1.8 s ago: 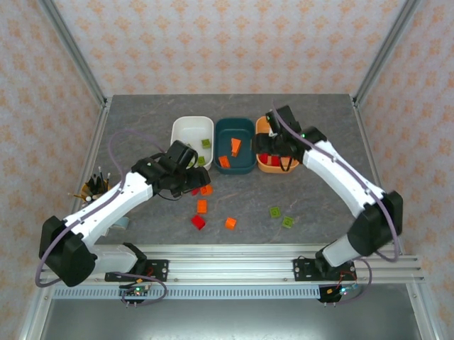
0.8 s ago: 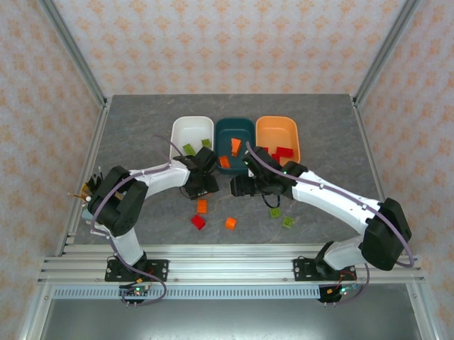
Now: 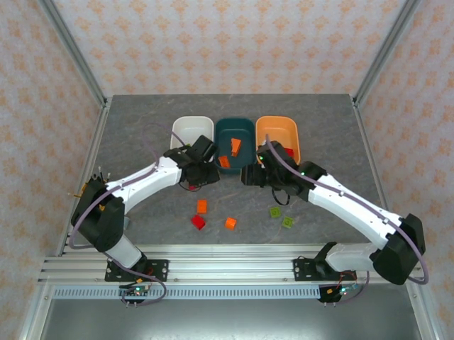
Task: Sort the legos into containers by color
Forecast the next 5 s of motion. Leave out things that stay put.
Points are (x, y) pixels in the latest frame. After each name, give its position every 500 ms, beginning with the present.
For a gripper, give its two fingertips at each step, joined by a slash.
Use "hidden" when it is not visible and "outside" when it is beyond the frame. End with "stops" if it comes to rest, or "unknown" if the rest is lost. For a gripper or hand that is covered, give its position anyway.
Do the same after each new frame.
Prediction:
green lego brick: (275, 212) (275, 212) (275, 212) (275, 212) (275, 212) (275, 212) (276, 211) (278, 210) (279, 210) (277, 210) (253, 192)
robot's left gripper: (206, 180)/(214, 178) (232, 152)/(238, 150) (233, 155)/(248, 151) (208, 163)/(226, 157) (186, 190)/(205, 184) (243, 192)/(259, 189) (260, 211)/(279, 209) (265, 211)/(282, 209) (270, 203)/(290, 203) (270, 210)/(282, 212) (255, 200)/(262, 201)
robot's right gripper: (246, 174)/(263, 175) (255, 164)/(271, 169) (259, 167)/(276, 172) (264, 173)/(282, 176) (263, 178)/(281, 181) (281, 183)/(299, 187) (293, 187)/(311, 193) (292, 189)/(310, 195) (292, 186)/(311, 193) (292, 183)/(310, 190) (285, 181)/(303, 187)

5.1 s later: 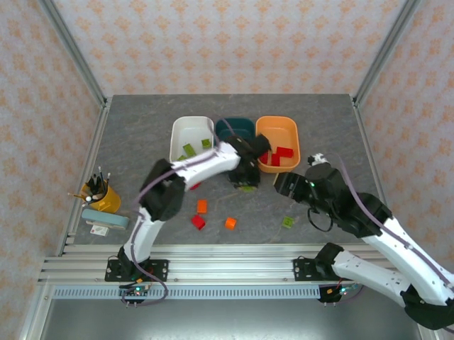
red lego brick: (194, 183) (194, 183) (194, 183) hidden (194, 183) (199, 187) (215, 186) (263, 154) hidden hidden hidden
green lego brick: (247, 187) (196, 135) (193, 136) (192, 137) (192, 137) (192, 137) (192, 137) hidden hidden (192, 137) (192, 137)
robot's left gripper: (244, 188)/(252, 187) (193, 138)/(200, 135) (188, 137)/(198, 133) (167, 140)/(183, 131) (138, 198)/(157, 185) (134, 204)/(153, 191) (156, 201)/(173, 191) (199, 177)/(216, 170) (207, 168)/(224, 161) (190, 197)/(208, 192) (191, 208)/(206, 206)
robot's right gripper: (278, 179)/(296, 185) (233, 163)/(251, 167) (225, 162)/(242, 166) (201, 185)/(219, 184) (189, 182)/(206, 185) (193, 183)/(203, 185) (212, 187)/(217, 187) (270, 145)/(275, 147) (271, 136)/(279, 139) (248, 145)/(264, 147) (248, 182)/(264, 183)

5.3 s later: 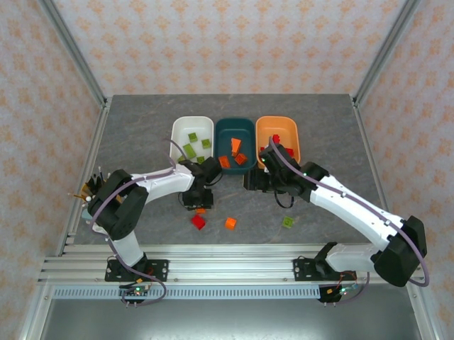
orange lego brick: (200, 207) (221, 160) (226, 141) (223, 144) stops
red lego brick: (198, 222) (198, 222) (198, 222) (198, 222) (198, 222) (198, 223) (224, 195) (257, 159) (269, 144) (266, 141) (264, 139)
robot's left gripper: (197, 208)/(204, 208) (220, 159)/(227, 158) (221, 141)/(227, 140) (217, 138)/(232, 135) (166, 167)/(185, 160) (127, 219)/(146, 208) (134, 224)/(153, 213) (175, 196)/(193, 189) (205, 174)/(223, 168) (219, 171)/(237, 166) (252, 191)/(271, 191)
robot's right gripper: (248, 181)/(265, 182) (254, 167)/(271, 170) (260, 157)/(276, 164) (252, 166)/(269, 170) (207, 211)/(224, 203) (193, 225)/(207, 216) (197, 224)/(203, 220) (248, 152)/(256, 153) (263, 134)/(269, 135) (262, 133)/(275, 137) (284, 156)/(298, 162)

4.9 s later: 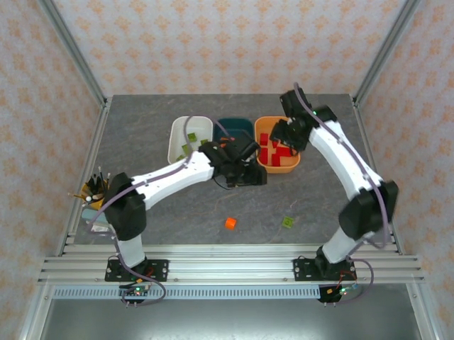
green lego brick: (287, 222) (287, 222) (287, 221) (267, 203) (221, 157) (210, 142) (207, 135) (205, 131) stops
robot's left gripper: (244, 183)/(262, 181) (272, 213)/(291, 219) (280, 218)/(294, 225) (279, 217)/(286, 220) (222, 152)/(230, 151) (185, 135)/(192, 132) (193, 133)/(205, 129) (184, 137)/(200, 130) (175, 198)/(193, 191) (177, 211)/(195, 205) (179, 211)/(197, 205)
robot's right gripper: (276, 139)/(290, 144) (319, 188)/(334, 202) (327, 178)/(342, 195) (324, 176)/(338, 191) (261, 153)/(276, 161) (216, 146)/(231, 151) (214, 149)/(229, 154) (221, 177)/(239, 178) (220, 213)/(239, 216) (222, 218)/(238, 224) (227, 221)/(234, 225)

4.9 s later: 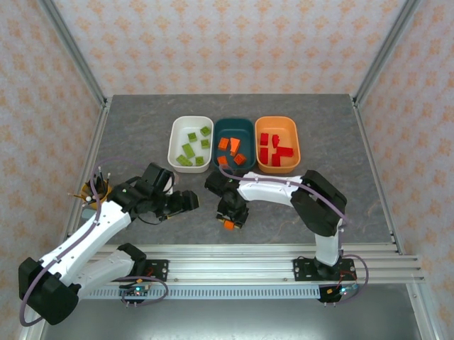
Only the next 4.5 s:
orange lego brick: (229, 224) (228, 200) (242, 145) (246, 139) (246, 143) (246, 146) (246, 148) stops
robot's left gripper: (179, 212)/(197, 205) (182, 201)/(200, 195) (189, 165)/(206, 156) (193, 155)/(210, 145) (188, 159)/(205, 149) (164, 161)/(189, 151) (133, 179)/(161, 174) (129, 162)/(154, 157) (129, 166)/(153, 161) (131, 160)/(156, 155)
robot's right gripper: (225, 221)/(235, 225) (227, 198)/(234, 201) (240, 133)/(247, 135) (244, 138)/(251, 139) (239, 138)/(253, 140) (256, 128)/(284, 134) (313, 174)/(340, 181) (313, 158)/(337, 165) (311, 160)/(335, 168) (312, 156)/(335, 164)

